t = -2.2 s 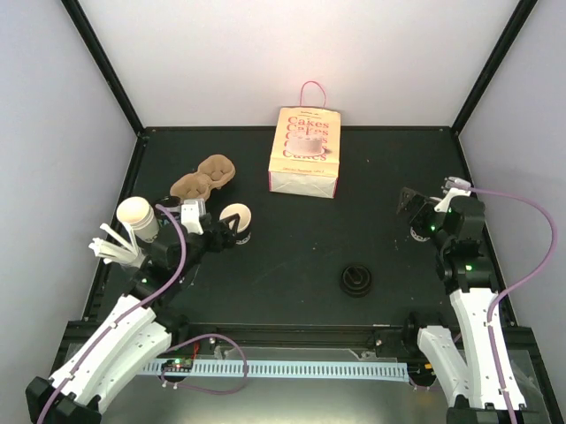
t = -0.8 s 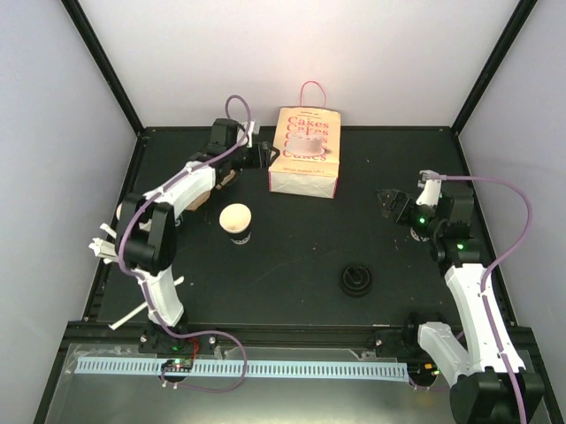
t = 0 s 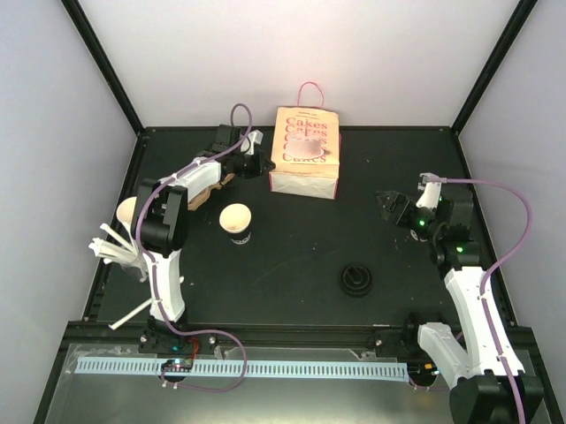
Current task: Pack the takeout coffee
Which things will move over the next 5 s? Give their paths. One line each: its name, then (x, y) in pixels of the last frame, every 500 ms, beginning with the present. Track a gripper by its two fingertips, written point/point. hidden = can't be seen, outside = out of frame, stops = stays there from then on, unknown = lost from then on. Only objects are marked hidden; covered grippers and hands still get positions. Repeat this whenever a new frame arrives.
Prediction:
paper bag with pink handles: (305, 152) (314, 162) (326, 173) (327, 177) (332, 176) (348, 176) (365, 175) (344, 179) (303, 191) stops
left gripper: (274, 163)/(273, 168) (281, 181)/(280, 185) (288, 199)/(287, 205) (287, 207)/(287, 213) (288, 208)/(290, 217) (286, 202)/(296, 217) (285, 197)/(301, 218) (272, 183)/(291, 201) (276, 181)/(271, 194) (275, 185)/(272, 195) (249, 194)/(248, 210)
right gripper: (376, 193)/(382, 217) (367, 193)/(375, 214) (361, 187)/(370, 207) (371, 159)/(381, 183) (376, 133)/(385, 156) (368, 122)/(376, 141) (360, 110)/(367, 127) (335, 123)/(342, 136) (321, 168)/(325, 175) (333, 187)/(342, 200) (343, 198)/(356, 217)

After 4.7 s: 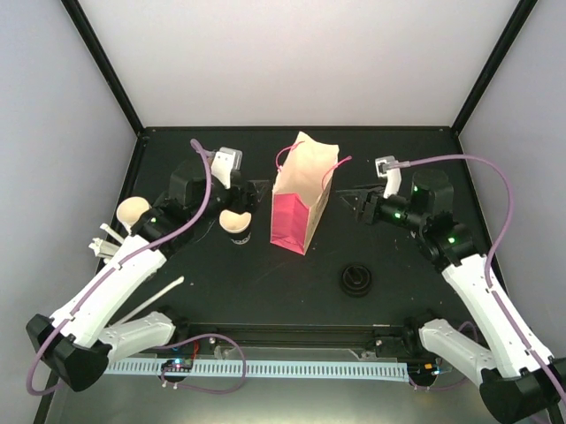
paper bag with pink handles: (303, 193) (303, 193) (303, 193) (303, 193) (303, 193) (303, 193) (303, 193) (314, 188) (324, 182) (335, 177) (318, 139)
left gripper: (269, 181)/(264, 195) (232, 205)/(233, 223) (221, 201)/(225, 220) (227, 180)/(231, 199) (236, 163)/(238, 182) (270, 179)/(265, 195) (290, 171)/(285, 186) (301, 170)/(296, 183) (312, 170)/(308, 180) (323, 170)/(319, 177) (298, 125)/(296, 138)
right gripper: (336, 191)/(350, 210) (350, 204)/(361, 223) (368, 211)/(367, 234) (361, 212)/(362, 235) (355, 210)/(357, 234) (350, 208)/(356, 231) (349, 208)/(358, 230) (359, 207)/(366, 230) (371, 206)/(375, 230) (382, 206)/(383, 231) (382, 206)/(383, 230)

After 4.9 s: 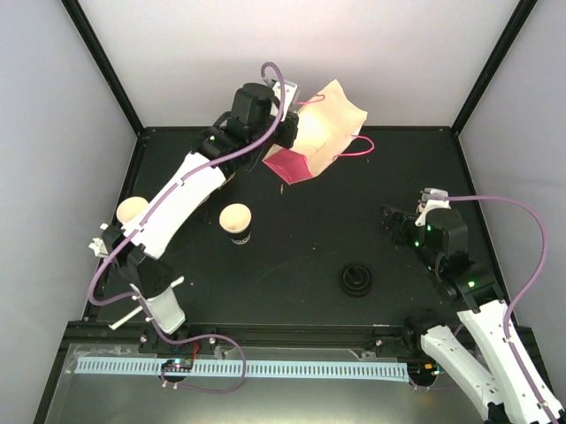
paper bag with pink handles: (316, 134) (328, 157) (339, 178) stops
left gripper: (297, 124)/(294, 136) (304, 129)/(301, 144) (307, 134)/(303, 152) (285, 142)/(282, 159) (263, 149)/(260, 166) (243, 156)/(240, 172) (242, 157)/(238, 173) (238, 159)/(235, 173) (237, 163)/(233, 175) (232, 163)/(229, 172) (217, 162)/(214, 169)
right gripper: (382, 206)/(383, 231) (382, 205)/(382, 230) (380, 206)/(380, 230) (372, 212)/(373, 236) (364, 218)/(367, 241) (356, 223)/(361, 246) stops

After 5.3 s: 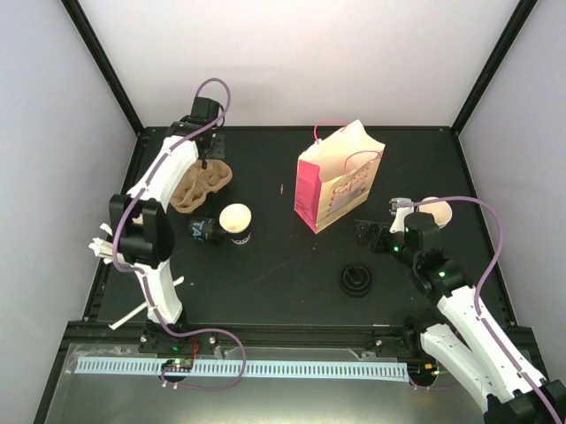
brown pulp cup carrier: (200, 184) (196, 178) (249, 199) (262, 248) (277, 263) (281, 268) stops
black paper cup with white interior: (236, 223) (236, 223) (236, 223) (236, 223) (236, 223) (236, 223) (236, 222) (235, 221) (239, 231) (249, 263) (240, 256)
black cup with blue lettering: (205, 230) (208, 224) hidden (211, 213) (211, 213) hidden hidden hidden hidden (211, 213) (211, 213)
left gripper: (207, 162)/(203, 168) (207, 161)/(203, 171) (267, 193)/(262, 204) (280, 244)/(273, 257) (308, 253)/(296, 273) (271, 228)/(266, 250) (238, 212)/(238, 232) (229, 212)/(230, 230) (226, 223)/(227, 239) (236, 250)/(234, 266) (232, 246)/(231, 261)
right gripper: (355, 220)/(359, 245) (355, 218)/(360, 243) (364, 213)/(367, 237) (368, 217)/(370, 241) (370, 220)/(369, 244) (369, 220)/(367, 244) (370, 215)/(367, 240) (372, 211)/(369, 236) (382, 201)/(375, 226) (398, 195)/(388, 218) (383, 203)/(376, 227)

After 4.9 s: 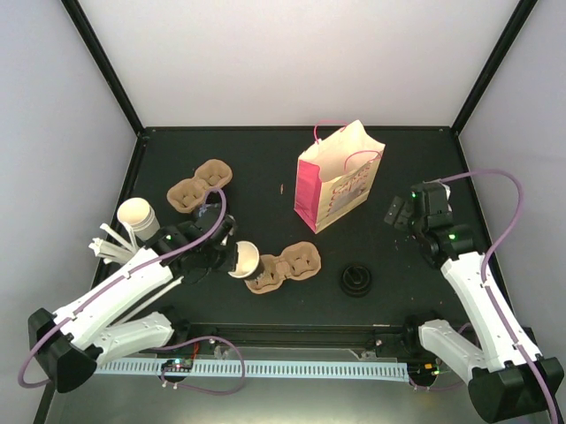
paper bag with pink handles: (338, 177) (338, 177) (338, 177) (338, 177) (338, 177) (338, 177) (338, 177) (338, 177) (338, 177) (336, 179) (316, 179)
brown pulp cup carrier: (281, 268) (281, 268) (281, 268) (281, 267) (283, 263) (294, 241) (363, 171) (416, 144) (414, 117) (386, 134) (329, 181)
black paper cup with white interior: (246, 261) (221, 237) (216, 241) stops
left gripper: (237, 252)/(235, 267) (216, 228)/(217, 244) (211, 225)/(213, 240) (201, 206)/(206, 226) (201, 197)/(203, 220) (224, 179)/(220, 205) (288, 153)/(279, 174) (318, 141)/(311, 154) (320, 144)/(315, 152) (319, 146)/(314, 153) (309, 148)/(305, 154)
right gripper: (394, 197)/(385, 221) (334, 230)/(336, 256) (280, 263)/(288, 286) (268, 262)/(277, 283) (272, 258)/(280, 278) (290, 238)/(297, 255) (361, 176)/(365, 185) (404, 155)/(409, 163) (396, 132)/(400, 140) (370, 140)/(374, 150) (358, 144)/(361, 174)

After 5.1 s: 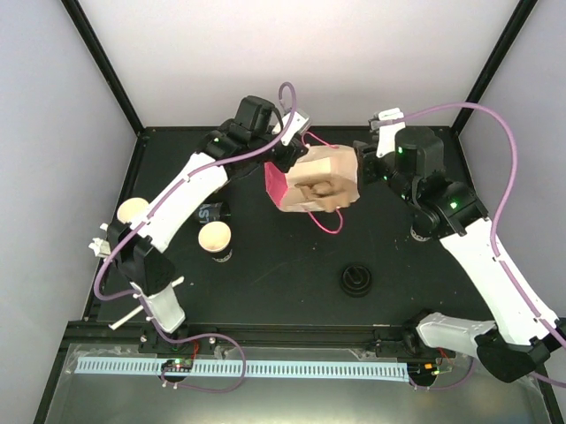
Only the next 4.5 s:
paper bag with pink handles: (313, 178) (312, 194) (307, 187) (305, 183) (314, 205) (317, 215) (316, 214) (314, 211) (312, 199) (310, 172)
brown pulp cup carrier: (320, 188) hidden (303, 196) hidden (314, 225) (315, 226) (316, 225) (316, 222) (321, 207) (327, 182)
left gripper: (308, 148)/(303, 155) (303, 174)/(298, 179) (289, 162)/(285, 170) (294, 188)/(290, 195) (307, 214)/(303, 220) (311, 220)/(306, 226) (311, 220)/(307, 226) (310, 216)/(305, 223) (302, 198)/(297, 206) (290, 164)/(286, 172)
right gripper: (356, 145)/(360, 178) (344, 199)/(355, 214) (348, 165)/(355, 187) (338, 195)/(345, 214) (337, 227)/(343, 241) (333, 234)/(339, 248) (327, 228)/(332, 242) (329, 221)/(332, 232) (342, 210)/(345, 220) (357, 195)/(361, 201)

